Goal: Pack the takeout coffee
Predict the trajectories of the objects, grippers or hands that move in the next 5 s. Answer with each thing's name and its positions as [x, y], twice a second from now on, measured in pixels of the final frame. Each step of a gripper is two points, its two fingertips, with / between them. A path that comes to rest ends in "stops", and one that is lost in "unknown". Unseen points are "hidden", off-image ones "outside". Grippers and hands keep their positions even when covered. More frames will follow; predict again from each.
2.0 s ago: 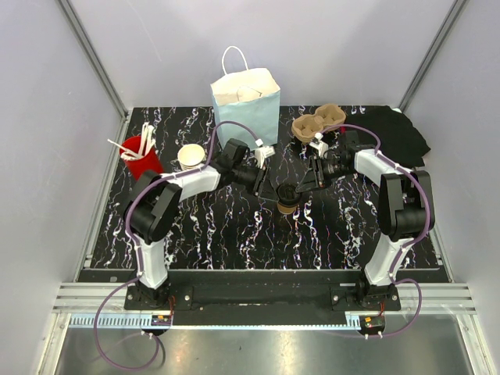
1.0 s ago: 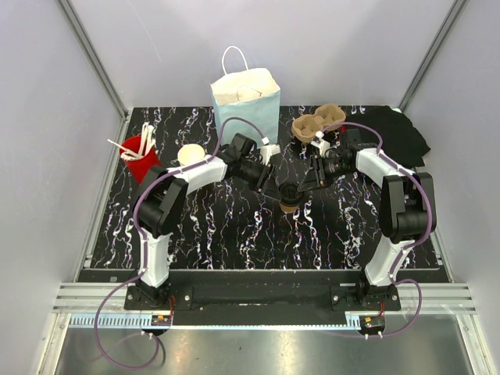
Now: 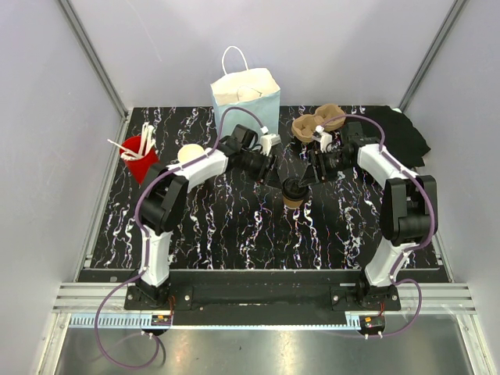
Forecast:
robot's right gripper: [300, 185]/[309, 183] [306, 174]/[314, 171] [308, 188]/[317, 184] [300, 188]/[312, 177] [292, 191]/[305, 175] [289, 195]/[302, 178] stops

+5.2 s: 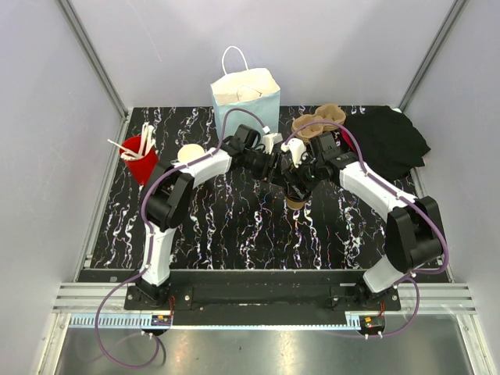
brown coffee cup with black lid: [296, 194] [296, 194] [296, 194] [296, 194] [297, 195] [302, 192] [307, 191] stops
robot's left gripper: [277, 183]/[286, 187] [277, 184]/[286, 187] [278, 184]/[287, 188] [275, 181]/[286, 187] [266, 161]/[278, 167] [254, 156]/[267, 164] [243, 144]/[256, 155] [244, 148]/[257, 158] [239, 153]/[252, 163] [200, 136]/[217, 152] [202, 147]/[217, 158]
robot's right gripper: [290, 194]/[301, 180] [290, 195]/[302, 181] [290, 195]/[302, 181] [290, 195]/[302, 180] [289, 195]/[302, 180] [293, 197]/[308, 180] [298, 193]/[313, 177] [305, 185]/[321, 174] [312, 175]/[328, 161] [314, 174]/[327, 160] [306, 190]/[313, 178]

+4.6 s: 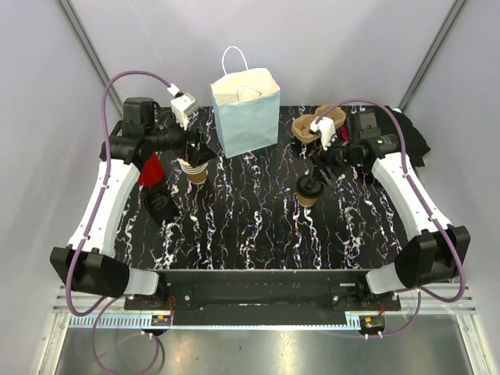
brown coffee cup with black lid: [309, 191] [309, 191] [309, 191] [309, 191] [309, 191] [311, 191] [313, 191] [319, 189] [323, 184] [325, 181] [328, 180]
robot's left gripper: [200, 139]/[217, 154] [201, 147]/[216, 157] [201, 147]/[215, 156] [201, 145]/[215, 155] [201, 147]/[215, 156] [201, 147]/[214, 156] [201, 146]/[214, 155] [208, 120]/[223, 138] [224, 104]/[239, 127] [233, 94]/[247, 116] [243, 106]/[246, 111]
robot's right gripper: [311, 178]/[322, 165] [305, 191]/[313, 180] [305, 192]/[311, 183] [305, 193]/[309, 186] [306, 193]/[308, 189] [307, 191]/[307, 191] [310, 192]/[310, 192] [315, 189]/[315, 189] [323, 182]/[323, 182] [325, 181]/[325, 180] [327, 180]/[327, 180]

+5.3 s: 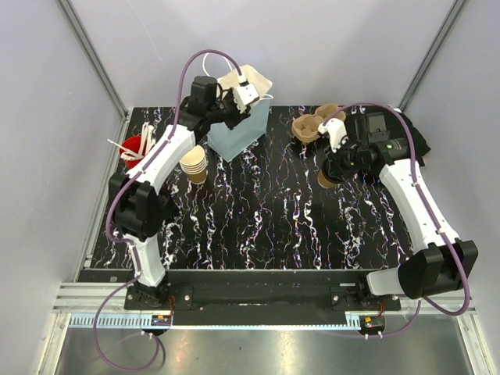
brown coffee cup with black lid: [330, 173] [337, 164] [340, 163] [340, 162] [341, 162] [342, 160] [348, 154] [353, 151] stops
light blue paper bag: [239, 114] [236, 119] [236, 120] [235, 120] [235, 120] [245, 131] [277, 168] [287, 184] [285, 187] stops
robot's left gripper: [248, 110]/[250, 114] [263, 128]/[264, 130] [249, 110]/[263, 133] [225, 81]/[245, 103] [241, 97]/[244, 101] [251, 103]/[251, 103] [277, 143]/[277, 143] [283, 167]/[285, 173] [276, 142]/[286, 173] [260, 109]/[273, 137] [268, 132]/[275, 155]
robot's right gripper: [331, 173]/[331, 173] [337, 164]/[338, 164] [341, 162]/[341, 162] [342, 163]/[342, 163] [341, 162]/[342, 162] [340, 161]/[340, 161] [346, 155]/[346, 155] [353, 149]/[353, 149] stops

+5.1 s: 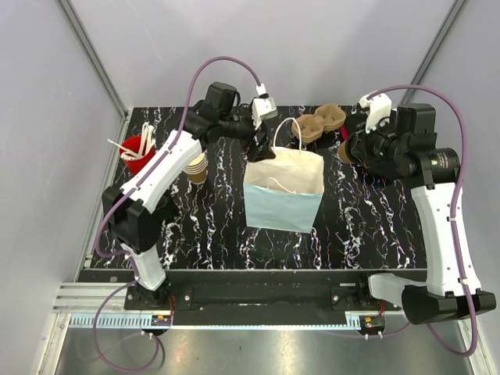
brown coffee cup with black lid: [352, 150] [351, 146] [348, 143] [335, 140] [318, 141] [301, 142] [295, 150] [294, 155] [293, 158] [292, 161] [291, 163]
light blue paper bag: [283, 189] [283, 187] [284, 184] [283, 180] [282, 178] stops
robot's left gripper: [268, 132]/[275, 155] [272, 143]/[276, 155] [272, 150]/[273, 151] [261, 146]/[262, 147] [256, 141]/[265, 147] [252, 125]/[269, 136] [228, 113]/[252, 129] [205, 121]/[230, 136] [198, 123]/[222, 140] [188, 136]/[212, 152] [188, 140]/[211, 155]
robot's right gripper: [354, 150]/[354, 150] [355, 145]/[355, 145] [353, 146]/[353, 146] [343, 126]/[343, 126] [310, 125]/[310, 125] [298, 136]/[298, 136] [293, 146]/[293, 146] [289, 152]/[289, 152] [289, 156]/[289, 156] [288, 159]/[288, 159] [288, 160]/[288, 160]

